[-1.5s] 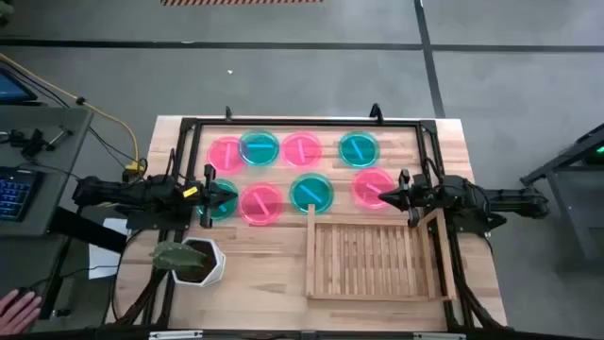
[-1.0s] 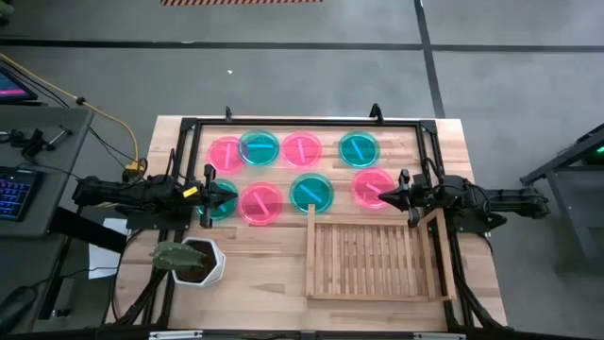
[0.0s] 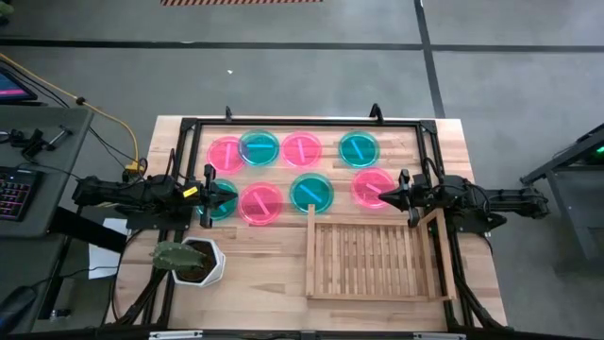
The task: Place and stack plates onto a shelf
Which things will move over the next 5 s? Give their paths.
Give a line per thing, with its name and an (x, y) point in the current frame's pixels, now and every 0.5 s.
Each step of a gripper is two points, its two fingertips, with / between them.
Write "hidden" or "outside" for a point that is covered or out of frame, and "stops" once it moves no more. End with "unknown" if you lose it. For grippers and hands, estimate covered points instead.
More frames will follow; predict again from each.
robot's right gripper: (379, 196)/(379, 196) (379, 196)/(379, 196) (379, 196)/(379, 196) (379, 197)/(379, 197) (379, 196)/(379, 196) (379, 196)/(379, 196) (379, 196)/(379, 196) (379, 196)/(379, 196) (406, 151)/(406, 151) (379, 145)/(381, 145) (377, 150)/(385, 154)

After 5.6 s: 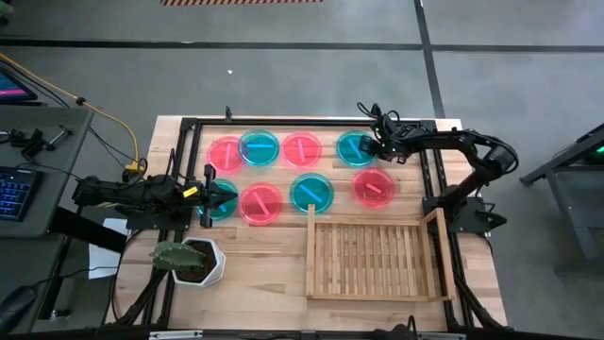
teal plate: (357, 148) (357, 147) (361, 145) (374, 188) (387, 230) (397, 263) (393, 262) (391, 261) (391, 261) (394, 261) (398, 262)
robot's right gripper: (371, 154)/(376, 156) (377, 146)/(377, 146) (383, 142)/(383, 142) (402, 182)/(402, 182) (397, 221)/(397, 221) (398, 240)/(398, 240) (402, 235)/(403, 234) (366, 243)/(367, 235) (365, 248)/(365, 247) (374, 246)/(374, 246) (377, 242)/(377, 242)

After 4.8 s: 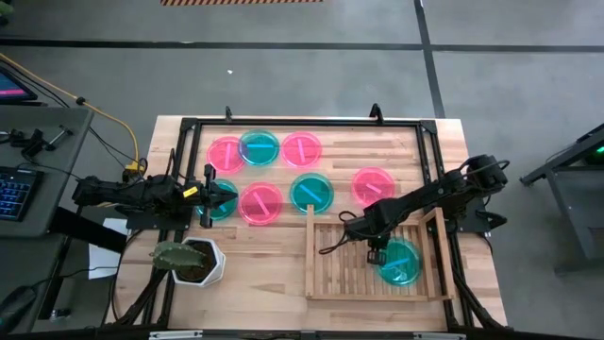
pink plate: (373, 188) (373, 188) (373, 188) (373, 188) (372, 188) (368, 186) (365, 187) (359, 213) (353, 240) (348, 262) (347, 264)
robot's right gripper: (377, 245)/(377, 245) (368, 209)/(368, 209) (381, 170)/(383, 170) (388, 178)/(397, 176) (387, 191)/(396, 190) (386, 184)/(387, 184) (383, 171)/(383, 171) (377, 192)/(377, 192) (356, 231)/(356, 231) (352, 240)/(352, 240) (360, 236)/(361, 228)

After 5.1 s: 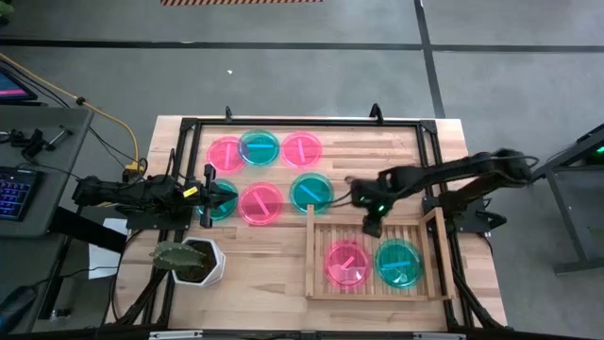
teal plate: (259, 147) (259, 147) (259, 147) (259, 147) (259, 147) (259, 147) (259, 147) (260, 147) (262, 147) (266, 138) (284, 129)
robot's left gripper: (238, 195)/(238, 195) (238, 195)/(238, 195) (238, 195)/(238, 195) (214, 157)/(214, 157) (234, 148)/(239, 148) (242, 166)/(250, 163) (251, 167)/(258, 161) (249, 168)/(255, 161) (251, 160)/(252, 159) (255, 151)/(255, 151) (266, 141)/(266, 141)
robot's right gripper: (367, 226)/(370, 217) (347, 168)/(351, 158) (339, 149)/(343, 142) (338, 140)/(342, 135) (338, 141)/(342, 135) (339, 147)/(344, 141) (339, 147)/(344, 141) (340, 145)/(345, 139) stops

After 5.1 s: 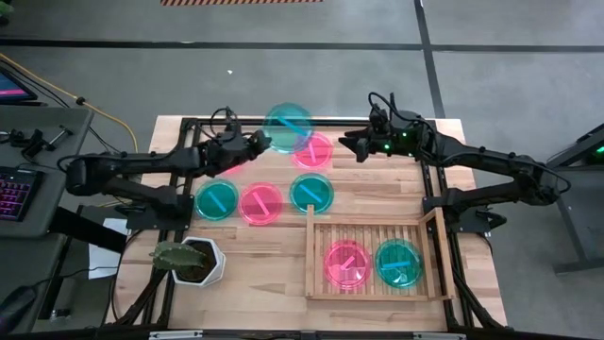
teal plate: (288, 127) (303, 131) (309, 137) (310, 138) (310, 141) (313, 134) (340, 156) (381, 230) (387, 243) (393, 256) (396, 264)
robot's left gripper: (272, 139)/(272, 139) (287, 140)/(287, 140) (290, 145)/(290, 145) (290, 145)/(290, 145) (289, 144)/(291, 144) (284, 136)/(288, 135) (256, 112)/(260, 117) stops
robot's right gripper: (339, 140)/(345, 135) (331, 138)/(336, 137) (326, 137)/(330, 136) (326, 137)/(328, 136) (327, 136)/(328, 136) (332, 129)/(332, 129) (354, 146)/(354, 146) (385, 213)/(385, 213) (393, 243)/(393, 243) (394, 245)/(394, 245) (389, 244)/(389, 244)

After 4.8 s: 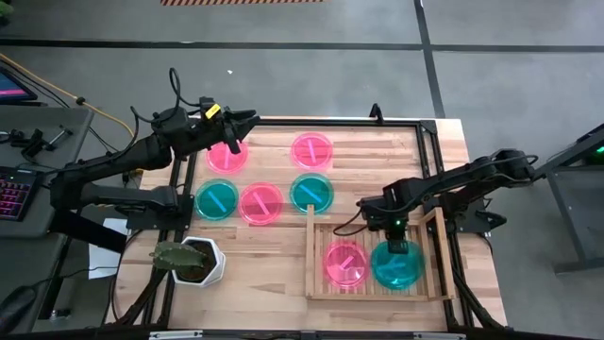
robot's right gripper: (392, 244)/(392, 244) (389, 247)/(389, 242) (390, 253)/(391, 243) (392, 252)/(393, 241) (385, 253)/(386, 243) (370, 254)/(370, 252) (369, 254)/(369, 254) (376, 253)/(376, 253) (375, 251)/(375, 251) (390, 289)/(390, 289) (395, 282)/(395, 282)

